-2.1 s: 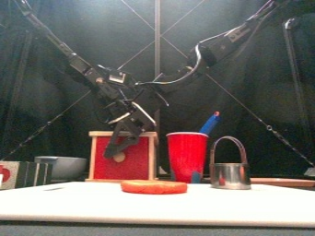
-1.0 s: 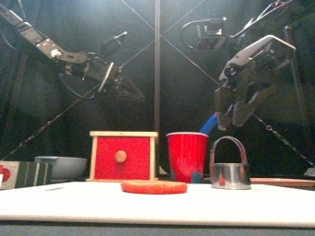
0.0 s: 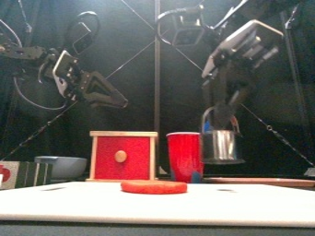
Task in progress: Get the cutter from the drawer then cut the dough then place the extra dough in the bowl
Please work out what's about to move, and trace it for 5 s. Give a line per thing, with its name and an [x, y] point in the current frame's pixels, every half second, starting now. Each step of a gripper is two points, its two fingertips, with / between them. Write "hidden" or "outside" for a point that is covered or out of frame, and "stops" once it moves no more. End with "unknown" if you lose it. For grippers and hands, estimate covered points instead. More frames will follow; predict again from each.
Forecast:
metal cutter with handle: [221, 141] [171, 145] [164, 151] [157, 158] [143, 158] [139, 160] [139, 159] [143, 157] [152, 155] [157, 154] [155, 154]
left gripper: [127, 104]/[125, 102] [120, 101]/[118, 100] [118, 108]/[116, 106] [116, 114]/[114, 113] [120, 110]/[119, 115] [116, 108]/[119, 121] [109, 115]/[112, 125] [105, 119]/[108, 128] stops
right gripper: [220, 129]/[216, 130] [170, 131]/[168, 132] [163, 138]/[163, 139] [155, 145]/[158, 147] [143, 141]/[146, 142] [138, 137]/[143, 138] [134, 134]/[138, 134] [140, 136]/[142, 136] [151, 136]/[154, 136] [155, 135]/[157, 136] [152, 134]/[155, 135]

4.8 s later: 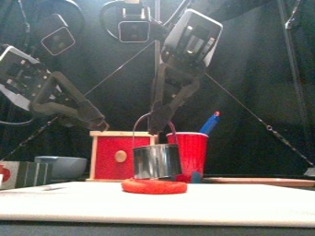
metal cutter with handle: [157, 153] [154, 155] [154, 157] [154, 158] [154, 158] [154, 158] [154, 158] [154, 158] [153, 157] [151, 159] [149, 162]
left gripper: [104, 120]/[107, 128] [104, 120]/[107, 128] [106, 117]/[110, 125] [118, 103]/[122, 115] [137, 116]/[135, 126] [148, 123]/[143, 133] [153, 126]/[147, 136] [156, 123]/[149, 135] [158, 120]/[150, 131] [151, 129]/[146, 136] [145, 138]/[142, 142]
right gripper: [153, 133]/[156, 134] [151, 135]/[153, 136] [156, 141]/[158, 142] [155, 121]/[147, 130] [162, 108]/[162, 114] [167, 114]/[165, 119] [171, 133]/[160, 137] [173, 137]/[160, 141] [163, 132]/[156, 133] [155, 132]/[151, 133] [152, 136]/[150, 137]

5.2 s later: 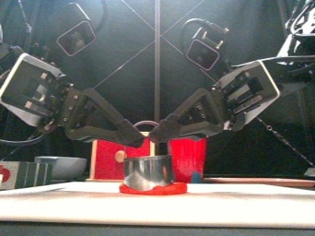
left gripper: [144, 140]/[141, 144] [143, 155]/[140, 157] [144, 157]/[141, 159] [144, 156]/[141, 158] [142, 153]/[139, 157] [148, 127]/[143, 138] [140, 116]/[136, 127] [127, 149]/[126, 151] [126, 174]/[125, 172] [127, 180]/[126, 178] [126, 183]/[126, 180]
right gripper: [152, 138]/[150, 138] [154, 155]/[152, 153] [154, 159]/[153, 157] [154, 158]/[152, 157] [153, 158]/[152, 157] [152, 157]/[151, 156] [152, 152]/[150, 153] [146, 143]/[144, 145] [143, 144]/[140, 145] [144, 148]/[142, 149] [147, 152]/[145, 151]

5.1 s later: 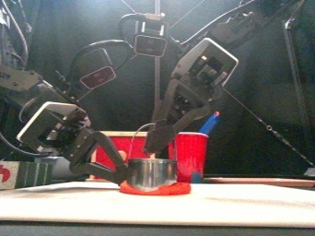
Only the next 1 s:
right gripper: [148, 152]/[145, 152] [146, 147]/[144, 147] [149, 141]/[147, 140]

